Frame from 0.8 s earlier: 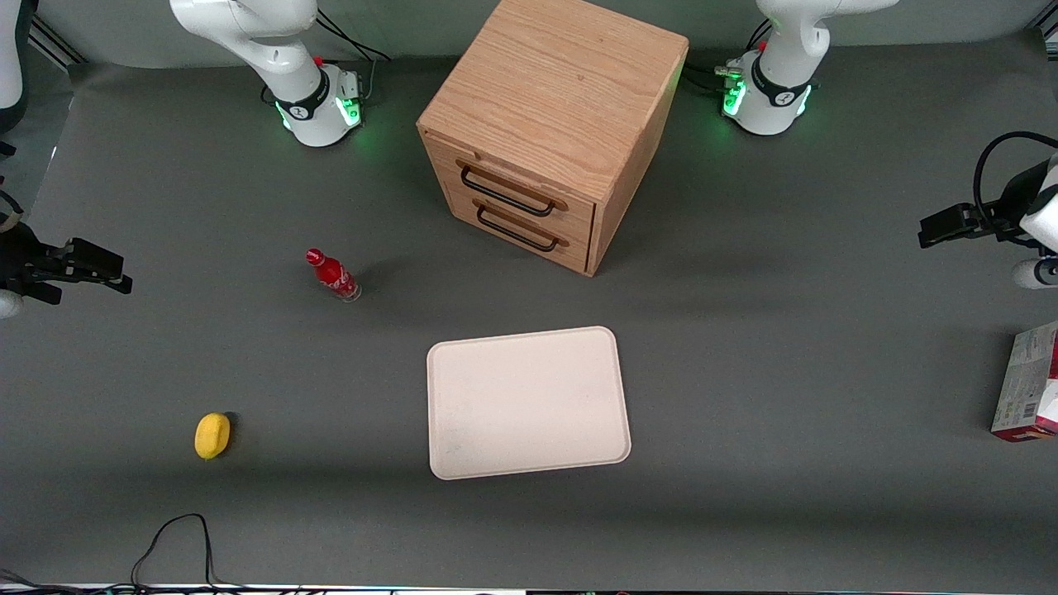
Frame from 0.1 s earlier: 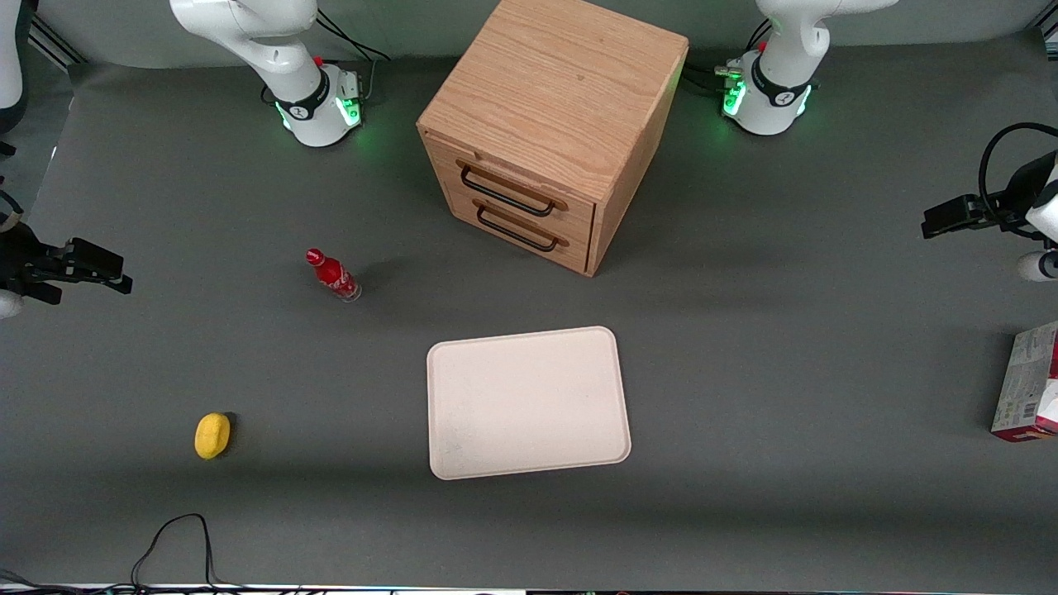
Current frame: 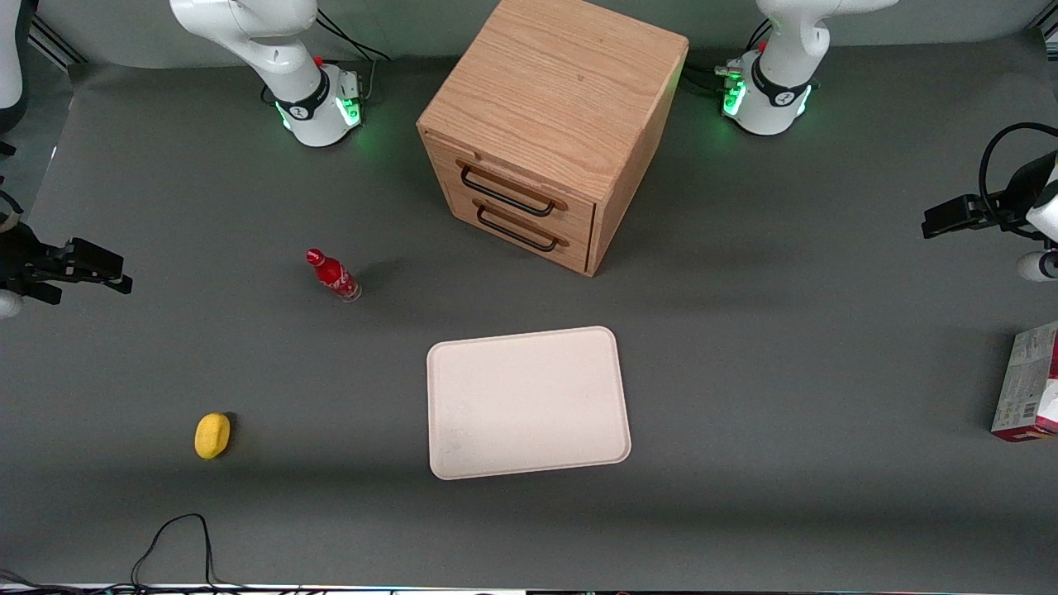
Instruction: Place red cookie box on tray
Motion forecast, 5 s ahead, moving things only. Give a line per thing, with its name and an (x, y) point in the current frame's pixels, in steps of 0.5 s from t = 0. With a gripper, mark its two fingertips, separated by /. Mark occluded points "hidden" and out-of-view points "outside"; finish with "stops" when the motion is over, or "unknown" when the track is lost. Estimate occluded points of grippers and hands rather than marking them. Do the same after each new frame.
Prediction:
gripper: (927, 231)/(998, 224) (939, 230)/(1011, 223) outside outside outside (1056, 362)/outside (1019, 381)/outside (1025, 381)/outside (1041, 390)/(1045, 392) outside outside

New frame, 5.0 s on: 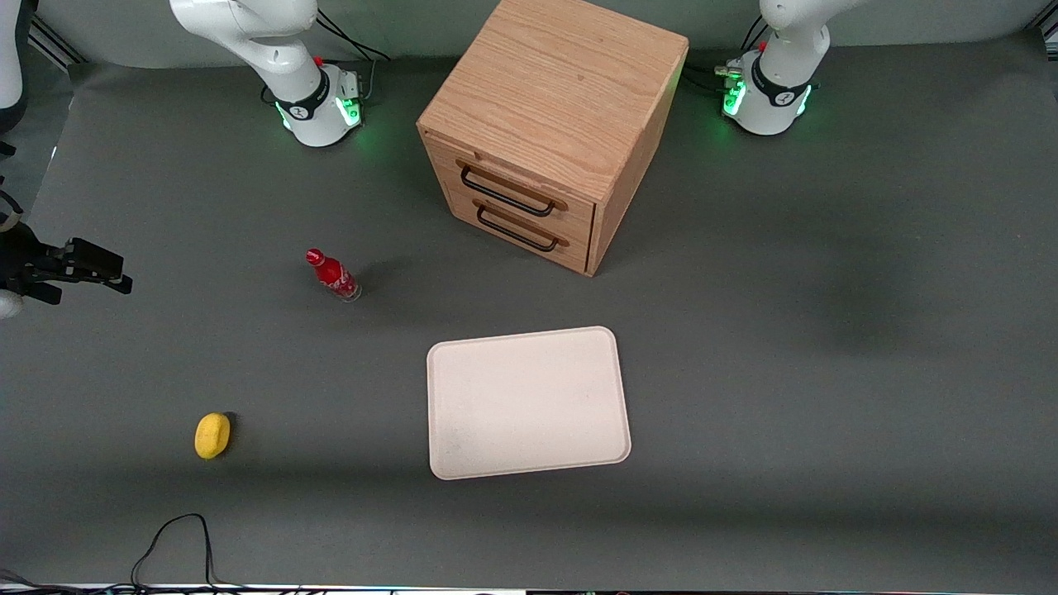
red and white cookie box: hidden (967, 281) (821, 304) (652, 356) (609, 387) (608, 392) stops
gripper: outside outside (809, 306)/(812, 306) (630, 374)/(633, 374) (610, 397)/(613, 397) (606, 396)/(609, 396) (595, 397)/(622, 395) (589, 400)/(637, 397) (644, 385)/(698, 379) (796, 323)/(860, 319) (890, 268)/(958, 263)

